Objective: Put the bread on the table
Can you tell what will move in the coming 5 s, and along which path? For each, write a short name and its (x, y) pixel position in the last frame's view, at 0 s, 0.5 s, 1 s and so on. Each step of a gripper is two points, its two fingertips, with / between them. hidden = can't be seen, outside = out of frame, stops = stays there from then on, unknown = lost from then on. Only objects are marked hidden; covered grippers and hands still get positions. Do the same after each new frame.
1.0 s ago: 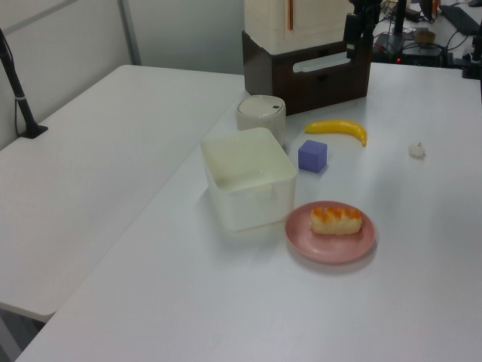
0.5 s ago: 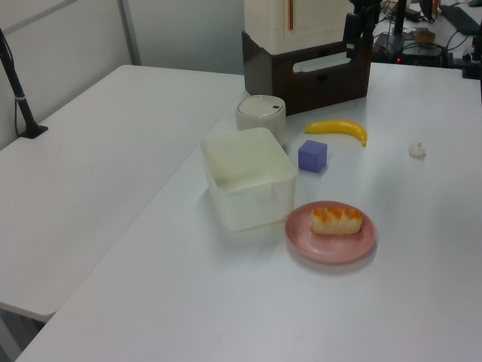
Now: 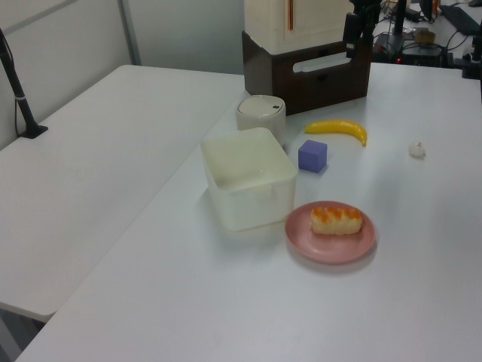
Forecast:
gripper: (366, 45)/(352, 58) (367, 50)/(353, 63) (367, 51)/(354, 64) (369, 57)/(357, 72) (370, 64)/(360, 82) (368, 87)/(364, 109) (356, 119)/(347, 141) (353, 156)/(341, 180) (349, 190)/(335, 214) (348, 201)/(335, 227) (343, 211)/(336, 225)

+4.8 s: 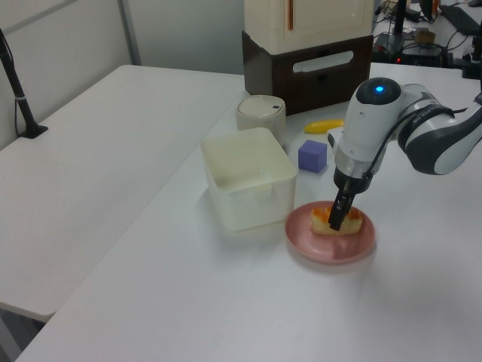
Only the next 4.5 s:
bread roll with orange top: (336, 221) (336, 218) (357, 184) (363, 162) (379, 174) (379, 182) (375, 184) stops
gripper: (347, 205)/(335, 228) (339, 215)/(338, 218) (360, 180)/(361, 183) (365, 158)/(366, 161) (366, 150)/(369, 159) (358, 126)/(359, 151) (353, 96)/(347, 118) (361, 55)/(345, 66) (358, 41)/(337, 50) (358, 40)/(338, 50)

